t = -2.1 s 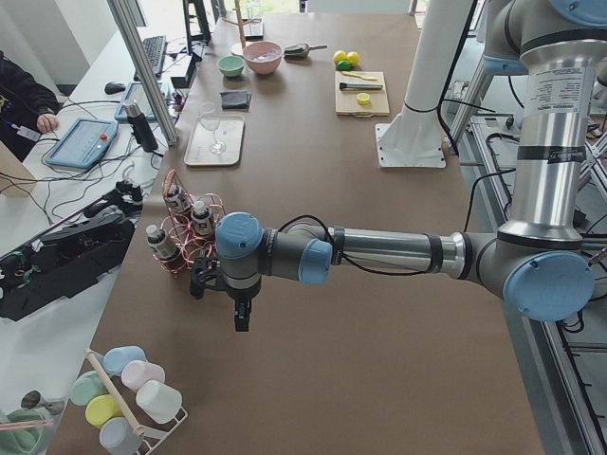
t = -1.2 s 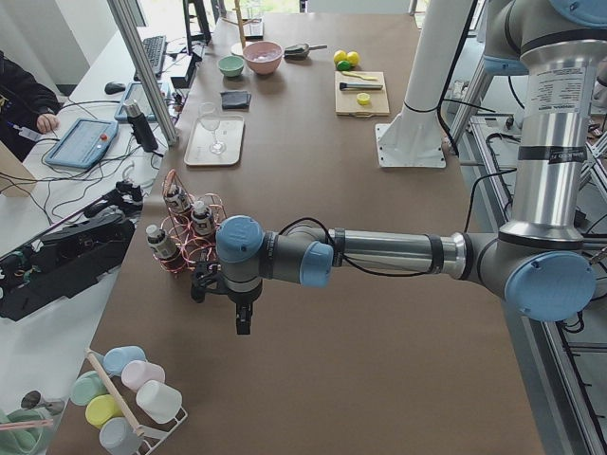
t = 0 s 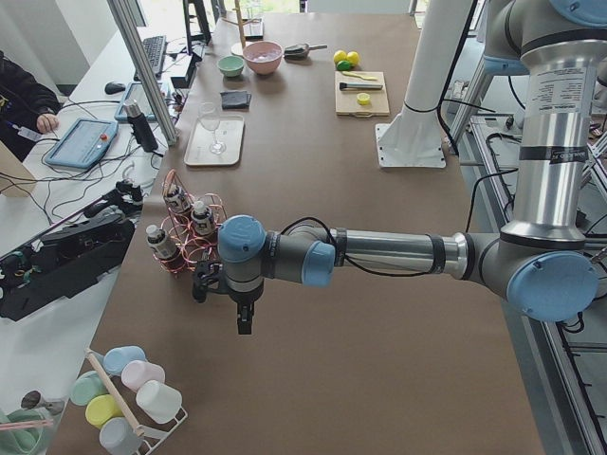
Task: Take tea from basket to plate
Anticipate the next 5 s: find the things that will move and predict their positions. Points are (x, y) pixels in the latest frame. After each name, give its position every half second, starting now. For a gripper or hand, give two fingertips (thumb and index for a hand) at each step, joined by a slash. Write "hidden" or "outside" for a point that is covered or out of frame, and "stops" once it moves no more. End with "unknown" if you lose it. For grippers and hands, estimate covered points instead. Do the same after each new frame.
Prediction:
robot's left gripper: (246, 328)/(249, 293) (246, 327)/(248, 293) (246, 327)/(249, 293) (246, 327)/(249, 293) (247, 329)/(250, 294) (244, 325)/(247, 291) (228, 310)/(237, 277) (203, 296)/(220, 262) (177, 256)/(207, 233) (145, 198)/(184, 191) (134, 170)/(171, 171)

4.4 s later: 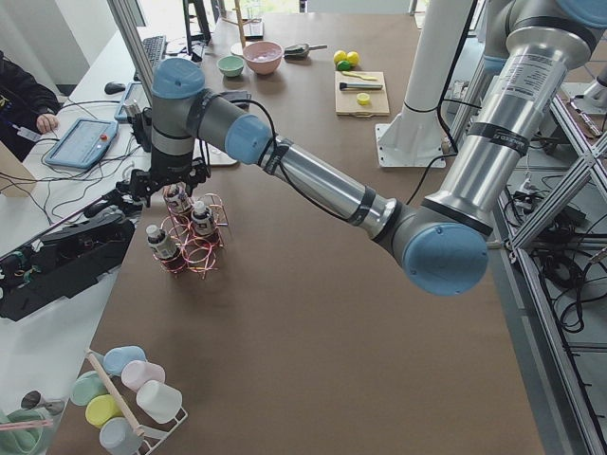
copper wire bottle basket: (192, 232) (192, 232) (192, 232) (192, 232) (192, 232) (192, 232) (194, 228) (205, 212) (218, 194) (233, 175) (263, 149)
tea bottle with white cap: (178, 204) (178, 204) (178, 204) (178, 204) (178, 204) (177, 203) (178, 201) (188, 186) (200, 168) (215, 150) (245, 127)
tea bottle with white cap: (165, 248) (165, 248) (165, 248) (165, 248) (165, 248) (166, 248) (169, 244) (183, 228) (198, 210) (216, 191) (246, 165)
tea bottle with white cap: (204, 224) (204, 224) (204, 224) (204, 224) (204, 224) (204, 223) (205, 218) (216, 203) (230, 187) (245, 169) (273, 143)
person's hand: (44, 128)/(50, 131) (44, 128)/(50, 131) (44, 128)/(50, 131) (44, 128)/(50, 131) (44, 128)/(50, 131) (44, 127)/(50, 130) (44, 127)/(50, 130) (43, 126)/(50, 129) (42, 126)/(49, 129) (40, 124)/(47, 127) (32, 117)/(35, 123)
robot's left gripper: (149, 206)/(187, 197) (135, 173)/(172, 173) (138, 169)/(172, 172) (145, 178)/(176, 180) (152, 186)/(178, 187) (163, 189)/(171, 189) (161, 171)/(169, 171) (178, 150)/(187, 150) (197, 134)/(206, 134) (240, 106)/(248, 106) (269, 84)/(276, 84)

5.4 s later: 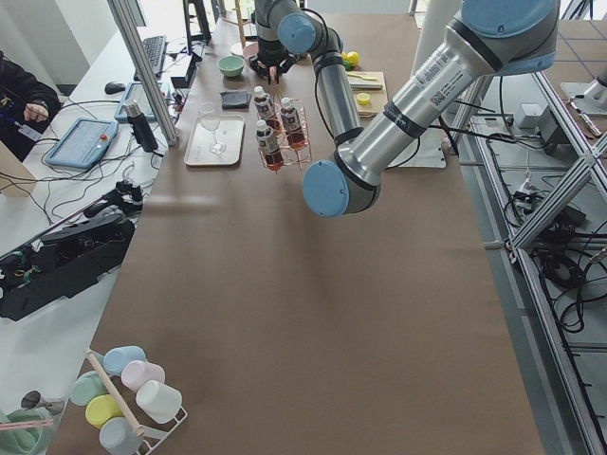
copper wire bottle basket: (284, 131) (292, 121) (302, 116) (313, 115) stops
tea bottle with white cap: (267, 111) (277, 104) (287, 99) (297, 97) stops
tea bottle with white cap: (268, 146) (278, 133) (289, 128) (302, 127) stops
tea bottle with white cap: (292, 124) (301, 118) (311, 111) (321, 105) stops
person's hand: (26, 112)/(27, 119) (8, 90)/(12, 97) (1, 85)/(6, 91) (1, 90)/(4, 94) (16, 103)/(21, 107) (32, 116)/(39, 119) (45, 127)/(54, 130) stops
robot's left gripper: (282, 80)/(288, 79) (289, 77)/(295, 77) (297, 71)/(303, 70) (294, 76)/(300, 76) stops
robot's right gripper: (306, 8)/(307, 1) (306, 9)/(308, 2) (303, 9)/(304, 2) (299, 19)/(297, 11) (295, 32)/(292, 24) (283, 47)/(287, 41) (270, 63)/(280, 56) (266, 78)/(277, 69) (274, 88)/(283, 78) (279, 88)/(286, 81) (283, 90)/(289, 84)

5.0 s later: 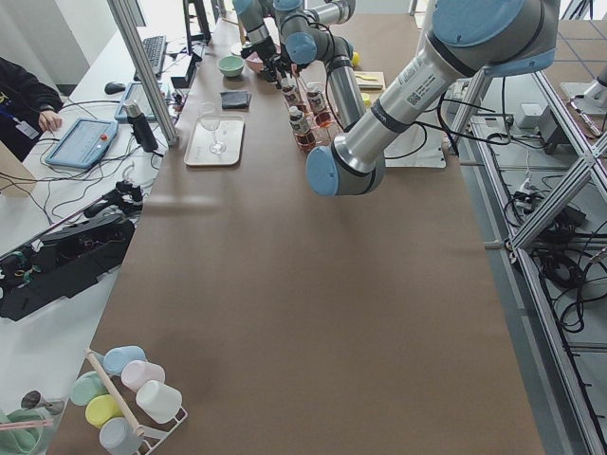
copper wire bottle basket: (311, 117) (311, 117) (311, 116) (307, 116) (303, 115) (297, 116) (284, 124) (268, 135) (248, 156) (228, 177) (204, 191)
tea bottle with white cap: (293, 99) (293, 96) (290, 92) (275, 87) (261, 82) (247, 80) (241, 93) (236, 102) (232, 104) (227, 105) (225, 107)
tea bottle with white cap: (302, 128) (302, 128) (301, 128) (295, 128) (290, 128) (283, 129) (269, 138) (253, 151) (232, 174) (211, 196) (182, 210)
tea bottle with white cap: (319, 106) (319, 106) (318, 106) (315, 108) (312, 110) (307, 113) (292, 119) (277, 129) (257, 149) (238, 169) (214, 183)
robot's left gripper: (291, 78)/(297, 77) (292, 78)/(298, 77) (292, 78)/(298, 77) (292, 78)/(298, 77) (293, 75)/(299, 75) (298, 73)/(304, 72) (284, 74)/(290, 73) (264, 87)/(270, 86) (231, 110)/(238, 109) (205, 126)/(213, 126) (178, 144)/(187, 145)
robot's right gripper: (283, 90)/(289, 84) (283, 87)/(287, 83) (287, 72)/(292, 68) (281, 51)/(286, 47) (262, 46)/(268, 43) (241, 62)/(246, 59) (234, 78)/(239, 75) (232, 87)/(236, 84) (225, 88)/(229, 85) (221, 85)/(223, 83) (220, 83)/(220, 83)

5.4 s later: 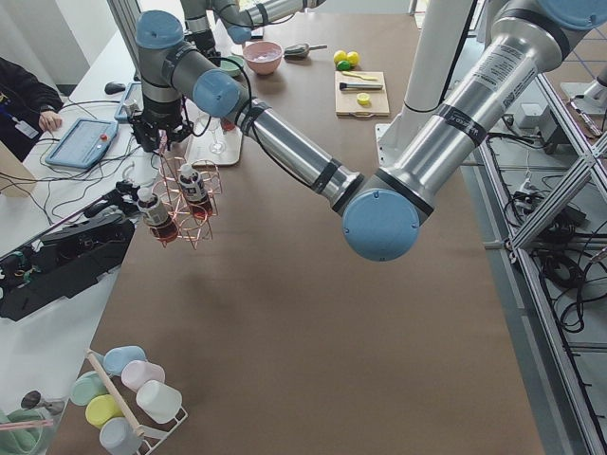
copper wire bottle basket: (185, 199) (185, 208) (185, 218) (185, 227) (184, 229) (183, 230) stops
tea bottle with white cap: (157, 215) (158, 225) (159, 236) (159, 246) (158, 248) (156, 250) stops
tea bottle with white cap: (194, 191) (194, 200) (194, 210) (193, 218) (192, 221) (191, 223) stops
person's hand: (44, 127)/(51, 131) (29, 119)/(35, 124) (15, 110)/(18, 118) (1, 102)/(3, 112) (2, 98)/(2, 107) (3, 94)/(2, 102) (7, 93)/(7, 101) (10, 92)/(12, 101) (23, 106)/(28, 113) (40, 125)/(46, 129) (42, 127)/(48, 131)
robot's left gripper: (160, 147)/(169, 149) (144, 156)/(152, 158) (146, 171)/(154, 173) (146, 183)/(154, 184) (147, 188)/(155, 189) (147, 189)/(155, 190) (142, 190)/(159, 191) (133, 185)/(167, 189) (128, 176)/(164, 178) (133, 178)/(168, 167) (161, 229)/(178, 200)
robot's right gripper: (220, 83)/(220, 83) (222, 75)/(223, 75) (242, 63)/(245, 57) (277, 43)/(278, 33) (304, 23)/(301, 14) (307, 8)/outside stops

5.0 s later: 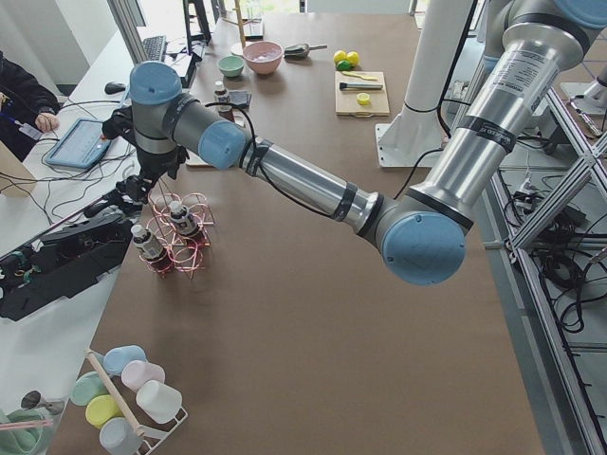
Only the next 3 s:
robot's left gripper: (157, 224)/(177, 196) (186, 263)/(196, 231) (211, 294)/(217, 262) (232, 322)/(235, 287) (238, 334)/(240, 298) stops

